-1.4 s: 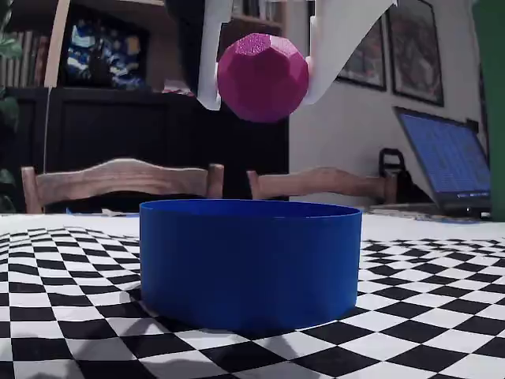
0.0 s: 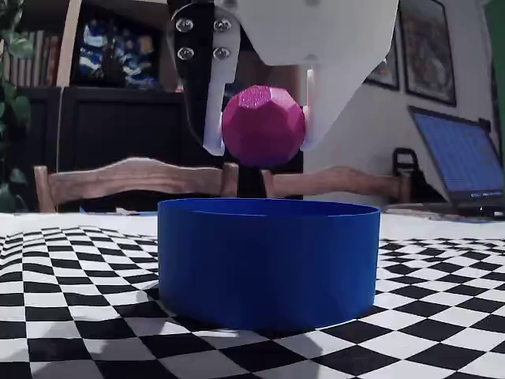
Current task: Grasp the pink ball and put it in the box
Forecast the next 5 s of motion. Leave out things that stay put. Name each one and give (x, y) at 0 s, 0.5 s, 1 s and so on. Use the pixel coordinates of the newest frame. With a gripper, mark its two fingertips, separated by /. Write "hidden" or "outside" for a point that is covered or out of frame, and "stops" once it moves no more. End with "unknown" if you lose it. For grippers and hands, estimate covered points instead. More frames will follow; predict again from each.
pink ball: (263, 127) (263, 134) (264, 142) (262, 164) (260, 208) (258, 235) hidden hidden hidden hidden hidden
gripper: (219, 154)/(305, 150) (221, 161)/(304, 157) (223, 167)/(303, 162) (209, 168)/(302, 165) (172, 164)/(301, 166) (168, 145)/(298, 150) (213, 106)/(294, 110) (257, 66)/(290, 70) (286, 88)/(289, 91) (290, 200)/(293, 205) (290, 223)/(294, 227)

